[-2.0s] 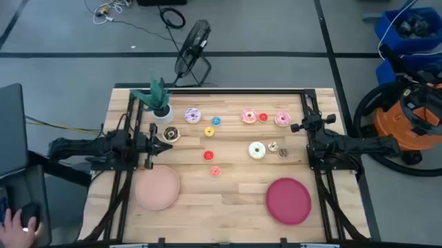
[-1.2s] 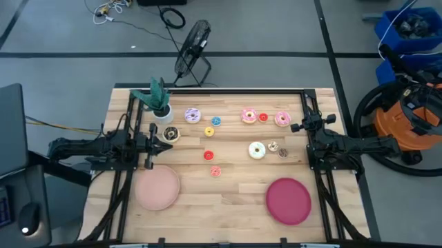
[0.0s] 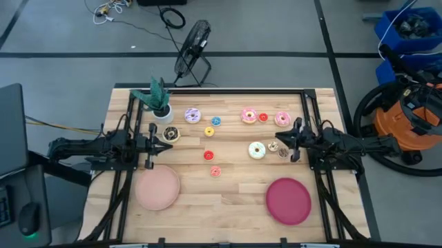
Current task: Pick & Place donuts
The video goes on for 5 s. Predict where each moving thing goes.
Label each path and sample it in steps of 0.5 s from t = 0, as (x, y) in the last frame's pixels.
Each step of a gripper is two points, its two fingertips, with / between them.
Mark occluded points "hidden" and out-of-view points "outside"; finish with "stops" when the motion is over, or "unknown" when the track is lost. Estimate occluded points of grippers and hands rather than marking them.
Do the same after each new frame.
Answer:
white sprinkled donut: (257, 150) (257, 150) (257, 150) (257, 150) (257, 150) (257, 148) (254, 155) (269, 182) (280, 194) stops
robot's right gripper: (275, 136)/(275, 133) (275, 136)/(275, 134) (264, 143)/(264, 139) (256, 148)/(258, 138) (257, 149)/(258, 141) (257, 146)/(257, 142) (253, 150)/(253, 149) (270, 179)/(270, 178) (283, 191)/(283, 191) (283, 188)/(284, 187) (284, 191)/(285, 185)

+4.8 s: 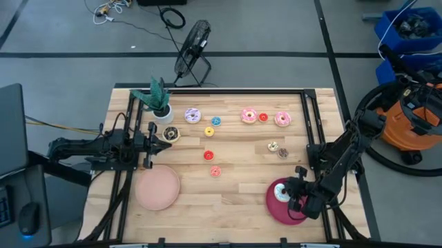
robot's left gripper: (172, 145)/(172, 146) (172, 145)/(172, 146) (172, 143)/(172, 144) (199, 147)/(199, 147) (208, 146)/(209, 152) (207, 151)/(209, 160) (207, 149)/(210, 162) (209, 149)/(213, 161) (209, 150)/(213, 163) (207, 150)/(211, 163) (208, 149)/(211, 159)
robot's right gripper: (283, 189)/(284, 186) (283, 192)/(284, 183) (260, 184)/(262, 176) (254, 177)/(257, 170) (255, 180)/(257, 173) stops

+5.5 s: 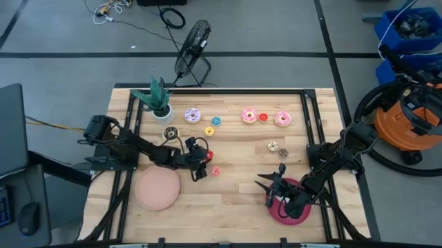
small red donut: (209, 155) (191, 161) (162, 179) (156, 184) (155, 185) (155, 186) hidden hidden (155, 185) stops
light pink plate: (157, 187) (157, 187) (151, 196) (152, 199) stops
robot's left gripper: (208, 150)/(211, 159) (192, 156)/(194, 165) (160, 173)/(164, 181) (154, 178)/(158, 186) (155, 181)/(160, 189) (154, 178)/(161, 190) (174, 159)/(180, 173) (188, 162)/(193, 175) (200, 162)/(203, 176) stops
robot's right gripper: (255, 181)/(257, 175) (255, 181)/(257, 175) (255, 180)/(257, 174) (254, 179)/(257, 173) (254, 179)/(257, 173) (254, 180)/(256, 173) (240, 185)/(240, 178) (245, 152)/(247, 145) (247, 129)/(252, 119) (246, 125)/(250, 115) (244, 123)/(247, 115)

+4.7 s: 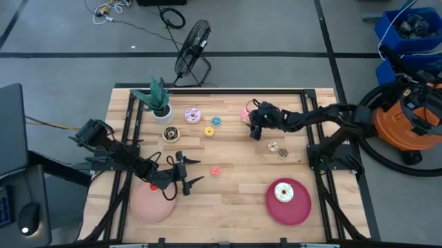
large pink donut: (249, 116) (249, 116) (251, 129) (264, 169) (288, 206) (295, 210) stops
robot's left gripper: (201, 162)/(204, 176) (201, 162)/(204, 176) (201, 162)/(204, 177) (201, 162)/(203, 177) (200, 162)/(204, 177) (200, 162)/(204, 177) (200, 162)/(204, 177) (210, 167)/(213, 182) (237, 148)/(241, 163) (241, 119)/(245, 132) (213, 154)/(212, 168)
robot's right gripper: (247, 124)/(250, 114) (244, 123)/(246, 117) (247, 128)/(247, 127) (264, 178)/(264, 177) (289, 216)/(289, 215) (294, 212)/(294, 211) (288, 213)/(290, 204) (285, 218)/(285, 208) (279, 200)/(281, 192) (273, 191)/(276, 184) (266, 189)/(270, 182)

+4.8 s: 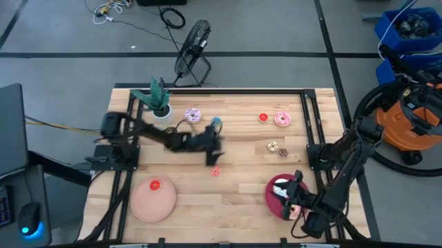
small pink donut: (215, 171) (215, 171) (215, 171) (215, 169) (198, 176) (180, 184) (166, 189) (163, 187) (164, 188) (164, 188) hidden
robot's left gripper: (223, 139)/(223, 153) (208, 164)/(207, 178) (218, 166)/(218, 180) (218, 166)/(219, 179) (216, 177)/(215, 187) (206, 184)/(205, 193) (164, 186)/(165, 195) (166, 180)/(169, 190) (163, 182)/(166, 196) (173, 170)/(179, 185) (189, 167)/(193, 181)
robot's right gripper: (269, 191)/(272, 183) (262, 190)/(265, 183) (256, 200)/(259, 192) (256, 200)/(258, 193) (256, 201)/(258, 193) (256, 201)/(258, 193) (256, 200)/(258, 192) (254, 198)/(257, 190) (254, 198)/(257, 190) (255, 176)/(259, 170) (267, 153)/(277, 143)

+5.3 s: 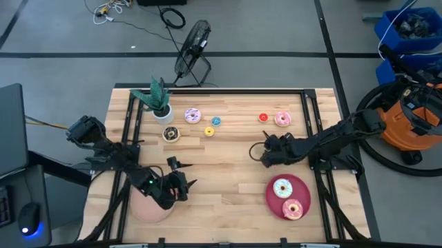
small cream drizzled donut: hidden hidden hidden (285, 186) (272, 188) (251, 192) (223, 196) hidden (213, 208) stops
robot's left gripper: (193, 165)/(197, 179) (193, 163)/(198, 177) (193, 163)/(198, 177) (193, 163)/(197, 177) (193, 163)/(197, 178) (193, 178)/(194, 193) (189, 178)/(191, 193) (196, 187)/(196, 202) (206, 196)/(205, 211) (214, 197)/(212, 213) (218, 203)/(215, 217)
robot's right gripper: (266, 150)/(275, 141) (269, 148)/(276, 141) (270, 147)/(274, 143) (274, 179)/(275, 176) (297, 191)/(298, 189) (251, 195)/(251, 193) (221, 197)/(221, 195) (210, 205)/(210, 202) (213, 212)/(213, 199) (224, 218)/(227, 202) (228, 224)/(232, 208)

